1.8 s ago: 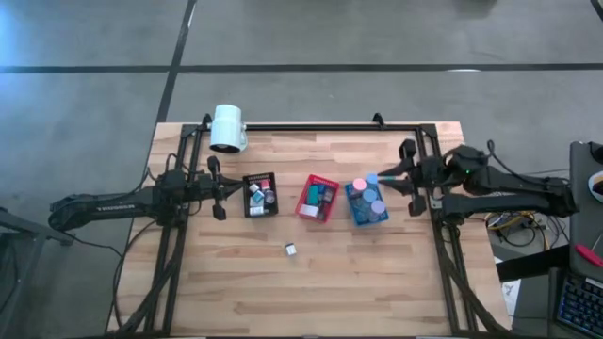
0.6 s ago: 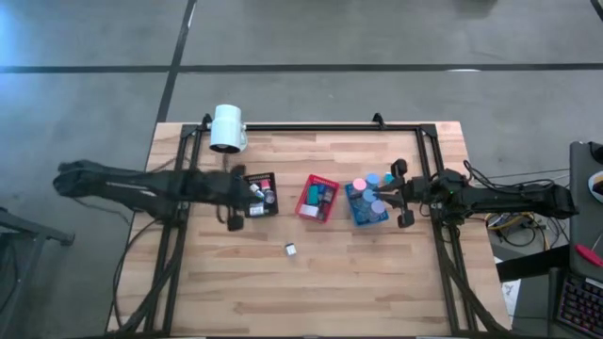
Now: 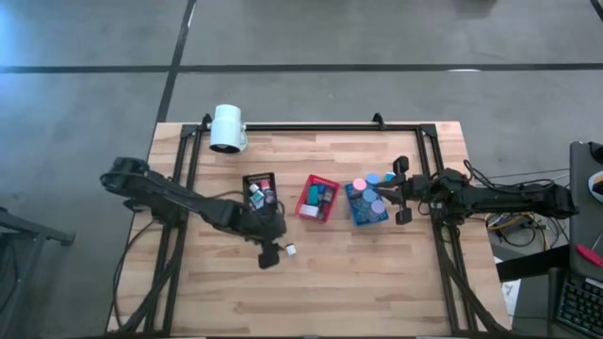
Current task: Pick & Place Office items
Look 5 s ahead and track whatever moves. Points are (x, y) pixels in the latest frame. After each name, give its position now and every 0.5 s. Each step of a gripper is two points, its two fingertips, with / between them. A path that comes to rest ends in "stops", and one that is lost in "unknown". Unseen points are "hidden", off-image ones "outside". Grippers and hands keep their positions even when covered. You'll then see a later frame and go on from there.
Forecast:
white charger cube: (291, 250) (291, 250) (302, 249) (340, 249) (366, 255) (376, 269) (383, 280) (383, 280) hidden hidden hidden
robot's left gripper: (281, 235)/(283, 247) (290, 238)/(294, 257) (289, 239)/(292, 257) (292, 244)/(293, 254) (292, 250)/(292, 252) (289, 221)/(289, 222) (252, 199)/(252, 199) (248, 201)/(248, 202) stops
robot's right gripper: (373, 188)/(373, 186) (372, 188)/(372, 186) (372, 189)/(372, 186) (371, 189)/(371, 187) (371, 189)/(371, 187) (371, 193)/(371, 190) (376, 223)/(376, 221) (388, 270)/(390, 261) (385, 293)/(387, 273) (382, 291)/(385, 272) (382, 286)/(385, 273)

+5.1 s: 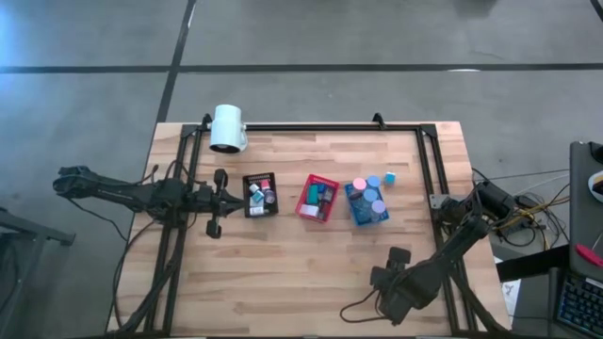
white charger cube: hidden hidden (346, 252) (321, 228) (309, 207) (301, 197) (300, 197) (299, 197) (299, 197) (299, 196) (285, 194)
robot's left gripper: (249, 204)/(249, 205) (249, 204)/(249, 205) (249, 202)/(249, 204) (253, 200)/(252, 212) (268, 186)/(270, 209) (293, 191)/(292, 213) (297, 186)/(297, 208) (297, 183)/(297, 204) (298, 188)/(298, 202) stops
robot's right gripper: (382, 286)/(385, 273) (377, 282)/(378, 274) (346, 259)/(347, 250) (323, 231)/(322, 221) (310, 208)/(310, 198) (301, 199)/(302, 189) stops

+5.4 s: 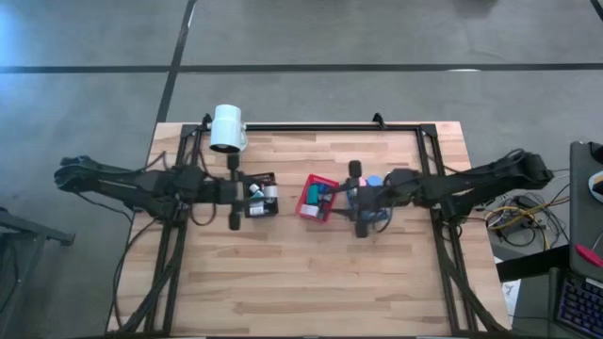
white charger cube: (270, 191) (260, 187) (250, 182) (246, 179) hidden hidden hidden (249, 192) stops
robot's left gripper: (272, 184)/(273, 196) (244, 185)/(245, 196) (238, 185)/(239, 196) (242, 174)/(245, 184) (254, 184)/(256, 193) (252, 177)/(254, 189) (264, 175)/(264, 190) (251, 182)/(251, 183) (247, 188)/(247, 189) stops
robot's right gripper: (323, 209)/(321, 195) (363, 210)/(363, 210) (372, 207)/(372, 207) (371, 204)/(371, 204) (371, 204)/(371, 204) (370, 206)/(370, 206) (369, 206)/(369, 206) (365, 192)/(365, 192) (394, 167)/(395, 166) (398, 178)/(404, 165) (392, 180)/(396, 168)

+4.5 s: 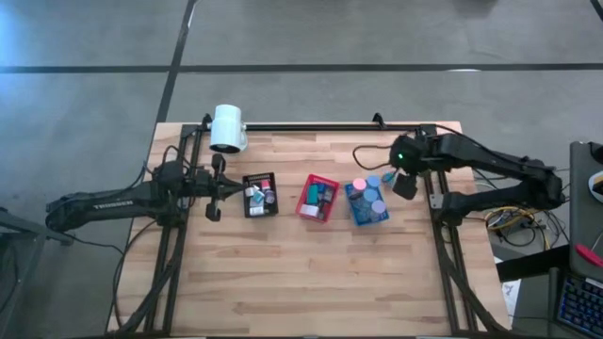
turquoise charger cube: (389, 178) (389, 178) (389, 178) hidden (386, 165) (385, 150) (386, 160) (387, 174) (384, 177) (367, 170) (303, 178)
robot's right gripper: (398, 178)/(404, 165) (392, 180)/(396, 168) (389, 184)/(392, 172) (388, 185)/(389, 176) (385, 176)/(387, 168) (372, 154)/(374, 145) (381, 166)/(383, 156) (380, 179)/(381, 169) (378, 182)/(379, 173) (362, 177)/(364, 167) (299, 182)/(301, 172)

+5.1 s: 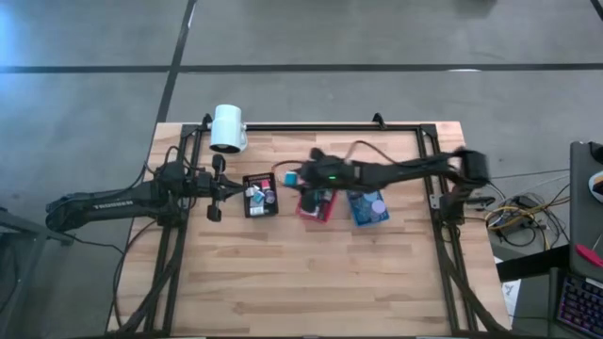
turquoise charger cube: (290, 179) (268, 192) (269, 196) stops
robot's left gripper: (247, 188)/(247, 189) (247, 188)/(247, 189) (247, 188)/(247, 189) (244, 190)/(244, 190) (235, 187)/(235, 187) (236, 185)/(236, 185) (232, 182)/(232, 182) (235, 178)/(235, 178) (235, 182)/(235, 182) stops
robot's right gripper: (289, 183)/(292, 173) (268, 196)/(269, 187) (266, 206)/(267, 193) (266, 207)/(266, 194) (315, 204)/(314, 204) (368, 192)/(368, 192) (383, 193)/(383, 193) (384, 195)/(384, 195) (389, 195)/(389, 195) (388, 193)/(388, 193) (388, 190)/(388, 190)

